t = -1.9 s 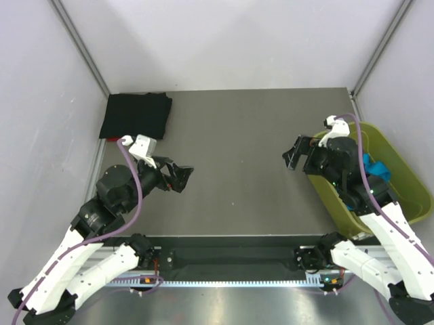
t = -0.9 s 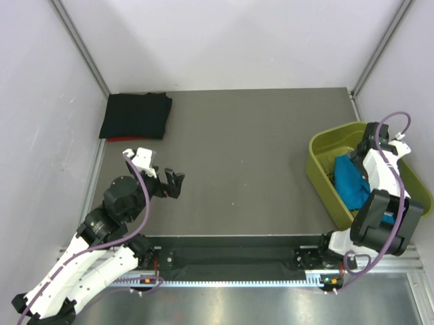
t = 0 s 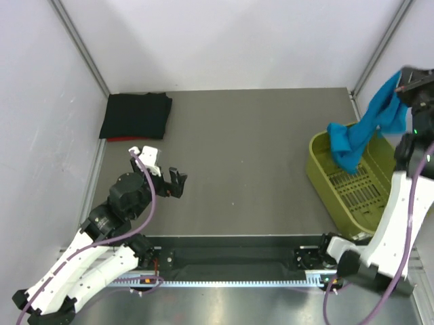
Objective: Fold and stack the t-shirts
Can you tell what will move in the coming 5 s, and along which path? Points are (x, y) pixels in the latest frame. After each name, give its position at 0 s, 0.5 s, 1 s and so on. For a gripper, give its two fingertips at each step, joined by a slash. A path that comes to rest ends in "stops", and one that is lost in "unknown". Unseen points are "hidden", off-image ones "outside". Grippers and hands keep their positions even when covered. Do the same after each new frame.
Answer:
blue t-shirt: (366, 127) (333, 114) (296, 116) (283, 136) (268, 153) (245, 165) (215, 179) (212, 180) stops
robot's left gripper: (162, 168)/(186, 174) (160, 167)/(184, 174) (172, 166)/(194, 173) (177, 168)/(198, 173) (172, 168)/(193, 170) (157, 169)/(177, 167) (143, 166)/(164, 161) (168, 179)/(190, 175) (181, 199)/(197, 195) (188, 206)/(189, 206) (174, 171)/(174, 171)
robot's right gripper: (406, 67)/(406, 67) (356, 31)/(356, 31) (275, 40)/(275, 40) (223, 63)/(223, 63) (202, 102)/(202, 102) (163, 153)/(163, 153) (158, 161)/(166, 159) (224, 145)/(232, 144) (241, 176)/(248, 175) (248, 184)/(256, 182) (252, 180)/(259, 179)

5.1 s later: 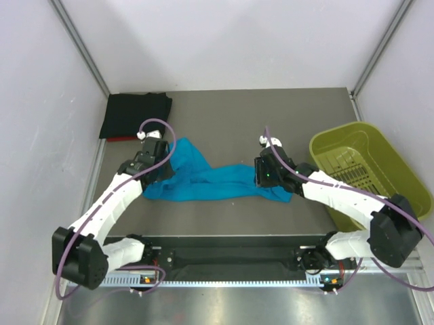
blue t-shirt: (209, 178) (206, 177) (202, 172) (199, 170) (201, 172) (197, 170) (193, 169) (189, 167) (189, 166) (203, 154) (223, 137)
robot's left gripper: (170, 173)/(170, 173) (167, 167)/(167, 167) (153, 136)/(153, 136) (146, 136)/(146, 136) (149, 143)/(149, 143) (144, 137)/(144, 137) (132, 139)/(132, 139) (129, 138)/(129, 138) (131, 138)/(131, 138) (139, 119)/(139, 119) (102, 93)/(102, 93)
robot's right gripper: (256, 180)/(263, 179) (263, 187)/(270, 187) (271, 194)/(279, 193) (280, 193)/(285, 193) (265, 194)/(271, 192) (264, 197)/(268, 195) (261, 197)/(265, 193) (258, 199)/(262, 196) (265, 193)/(265, 193) (283, 137)/(283, 137) (344, 100)/(344, 100)

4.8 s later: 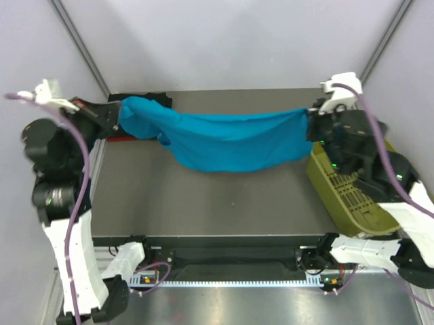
blue t-shirt: (223, 137) (222, 137) (225, 112) (209, 102) (207, 165) (208, 134) (210, 109) (214, 133) (217, 194) (226, 187) (230, 170)
robot's left gripper: (119, 102)/(119, 102) (112, 77)/(112, 77) (118, 55)/(118, 55) (84, 62)/(84, 62) (38, 70)/(38, 70) (114, 81)/(114, 81) (107, 51)/(107, 51) (84, 59)/(84, 59) (61, 83)/(61, 83) (151, 107)/(151, 107) (164, 101)/(164, 101)
robot's right gripper: (308, 108)/(308, 108) (328, 81)/(328, 81) (295, 26)/(295, 26) (345, 86)/(345, 86) (360, 92)/(360, 92) (300, 99)/(300, 99) (320, 70)/(320, 70) (351, 98)/(351, 98) (380, 118)/(380, 118) (286, 117)/(286, 117) (287, 104)/(287, 104)

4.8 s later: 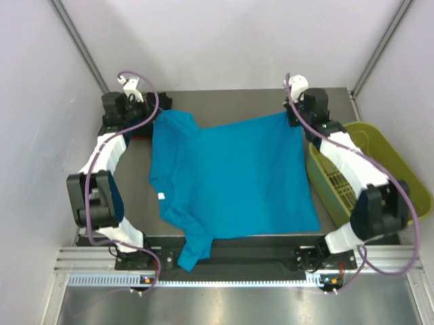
blue t-shirt: (231, 179) (230, 158) (228, 135) (221, 104) (230, 110) (214, 116) (210, 168) (216, 172) (222, 162) stops
robot's left gripper: (162, 110)/(162, 110) (168, 88)/(168, 88) (151, 51)/(151, 51) (121, 32)/(121, 32) (123, 48)/(123, 48) (80, 52)/(80, 52) (53, 23)/(53, 23) (152, 81)/(152, 81) (163, 99)/(163, 99) (161, 100)/(161, 100) (161, 108)/(161, 108)
robot's right gripper: (289, 112)/(289, 112) (280, 97)/(280, 97) (300, 62)/(300, 62) (330, 52)/(330, 52) (333, 44)/(333, 44) (355, 85)/(355, 85) (375, 95)/(375, 95) (292, 102)/(292, 102) (273, 98)/(273, 98) (280, 92)/(280, 92) (289, 98)/(289, 98)

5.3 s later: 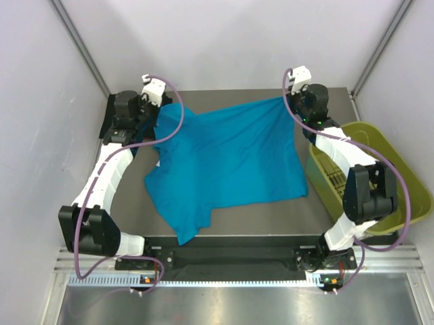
blue t-shirt: (222, 162) (222, 161) (223, 155) (224, 167) (225, 180) (225, 180) (225, 180) (225, 180) (223, 169) (201, 96) (197, 94)
robot's left gripper: (157, 109)/(157, 109) (154, 108)/(154, 108) (138, 85)/(138, 85) (165, 111)/(165, 111) (166, 155)/(175, 153) (171, 153)/(183, 156) (171, 163)/(180, 166) (172, 164)/(173, 164) (151, 136)/(151, 136) (87, 20)/(87, 20) (81, 6)/(81, 6)
robot's right gripper: (291, 96)/(291, 96) (291, 94)/(291, 94) (299, 84)/(299, 84) (296, 104)/(296, 104) (283, 134)/(283, 134) (281, 130)/(281, 130) (280, 130)/(280, 130) (280, 129)/(280, 129) (280, 116)/(280, 116) (302, 47)/(302, 47) (306, 68)/(306, 68)

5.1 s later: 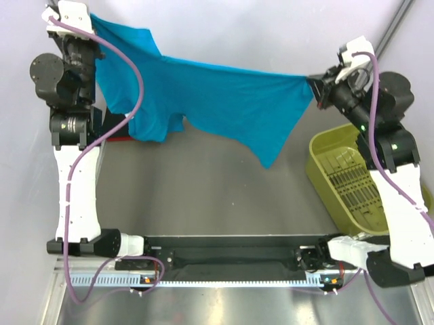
blue t-shirt: (197, 95) (183, 121) (193, 167) (208, 166) (217, 155) (218, 152) (219, 153) (219, 156) (218, 164) (217, 169) (217, 170)
robot's left gripper: (82, 12)/(82, 12) (33, 36)/(33, 36) (82, 34)/(82, 34) (149, 86)/(149, 86) (155, 76)/(155, 76) (161, 75)/(161, 75) (171, 80)/(171, 80) (164, 102)/(164, 102) (158, 117)/(158, 117) (154, 142)/(154, 142) (154, 156)/(154, 156)
robot's right gripper: (307, 76)/(307, 76) (321, 105)/(321, 105) (308, 114)/(308, 114) (282, 113)/(282, 113) (282, 93)/(282, 93) (285, 95)/(285, 95) (286, 95)/(286, 95) (291, 106)/(291, 106) (293, 119)/(293, 119) (285, 134)/(285, 134) (288, 141)/(288, 141)

